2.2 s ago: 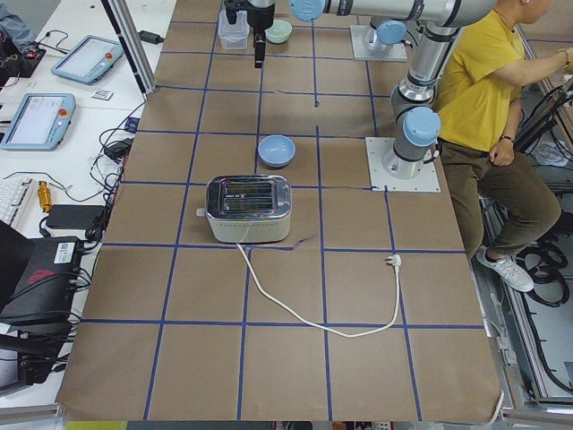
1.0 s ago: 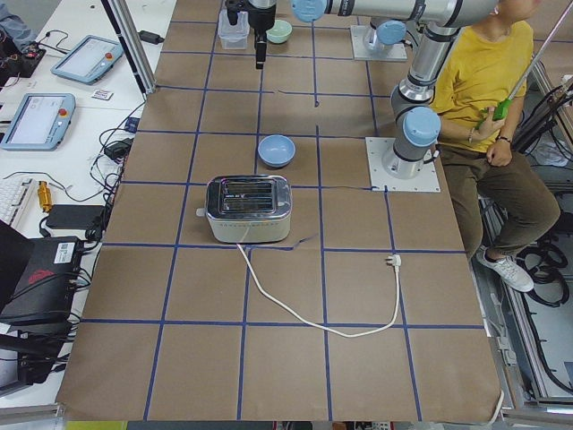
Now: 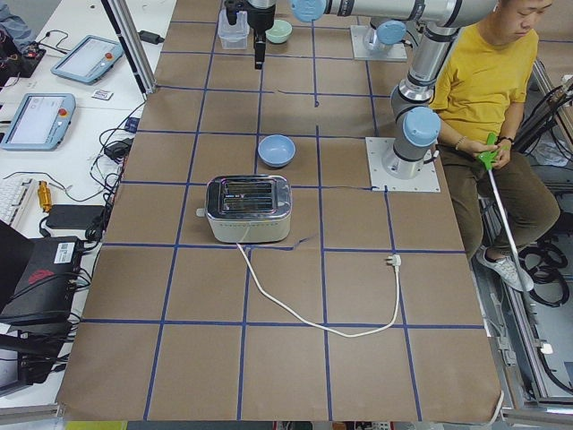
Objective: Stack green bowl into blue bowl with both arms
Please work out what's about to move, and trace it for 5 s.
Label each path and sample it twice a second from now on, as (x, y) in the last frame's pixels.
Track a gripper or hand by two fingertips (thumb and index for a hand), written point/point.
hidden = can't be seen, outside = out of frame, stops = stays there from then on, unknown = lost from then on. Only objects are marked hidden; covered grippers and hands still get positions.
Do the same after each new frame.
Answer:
blue bowl: (277, 150) (277, 150) (277, 150) (277, 150) (277, 150) (277, 150) (276, 145) (272, 121) (269, 96) (265, 86) (262, 85)
green-handled reacher stick: (510, 237) (482, 226) (503, 203) (529, 182) (523, 181) (517, 181) (512, 180) (510, 178) stops
left gripper: (232, 24)/(232, 21) (232, 24)/(232, 21) outside outside outside outside outside outside (271, 17)/(271, 13) (271, 20)/(271, 16) (269, 24)/(269, 21)
right gripper: (259, 69)/(259, 64) (259, 70)/(259, 65) (262, 96)/(262, 91) (265, 124)/(265, 119) (268, 139)/(268, 134) (271, 153)/(271, 148) (273, 159)/(273, 154) (272, 134)/(272, 130) (272, 109)/(272, 105) (268, 99)/(268, 95) (262, 98)/(262, 94)
hand on the left: (494, 147)/(491, 157) (497, 153)/(491, 166) (492, 143)/(492, 158) (483, 131)/(491, 147) (465, 137)/(471, 151) (447, 143)/(451, 155) (433, 148)/(436, 159) stops
hand on the right: (492, 160)/(493, 168) (495, 166)/(496, 175) (506, 164)/(515, 173) (517, 163)/(534, 169) (516, 169)/(531, 176) (515, 175)/(528, 182) (513, 180)/(525, 187) (511, 181)/(522, 186) stops

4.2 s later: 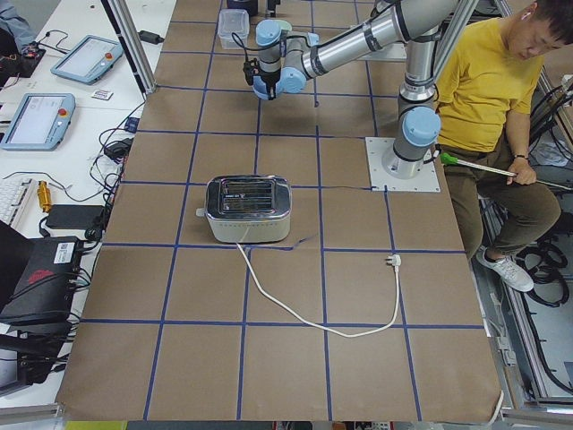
green bowl: (278, 31) (278, 31) (278, 31) (278, 31) hidden hidden hidden (255, 52) (256, 64) (258, 77) (257, 80)
green-handled reacher stick: (509, 174) (509, 174) (509, 175) (508, 176) (504, 176) (500, 175) (497, 172) stops
left gripper: (271, 17)/(271, 13) (270, 21)/(270, 18) (269, 26)/(269, 22) (267, 29)/(267, 26) (263, 23)/(263, 21) (257, 25)/(257, 22) (251, 39)/(251, 37) (244, 54)/(244, 51) (245, 65)/(244, 62) (245, 77)/(244, 73) (240, 58)/(240, 55)
right gripper: (271, 99)/(271, 96) (266, 99)/(266, 95) (260, 98)/(260, 93) (256, 95)/(256, 91) (260, 81)/(260, 76) (263, 71)/(263, 67) stops
hand on the right: (509, 182)/(518, 184) (509, 182)/(519, 184) (510, 183)/(519, 184) (510, 184)/(518, 184) (502, 183)/(509, 183) (495, 182)/(502, 181) (491, 178)/(497, 179) stops

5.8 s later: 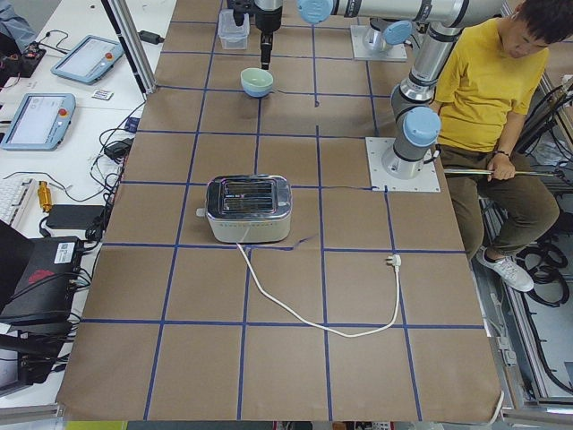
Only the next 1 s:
green-handled reacher stick: (497, 172) (496, 182) (495, 189)
hand on the left: (429, 151)/(431, 163) (455, 167)/(453, 180) (474, 178)/(469, 192)
hand on the right: (489, 179)/(496, 178) (492, 184)/(500, 185) (494, 187)/(503, 190)

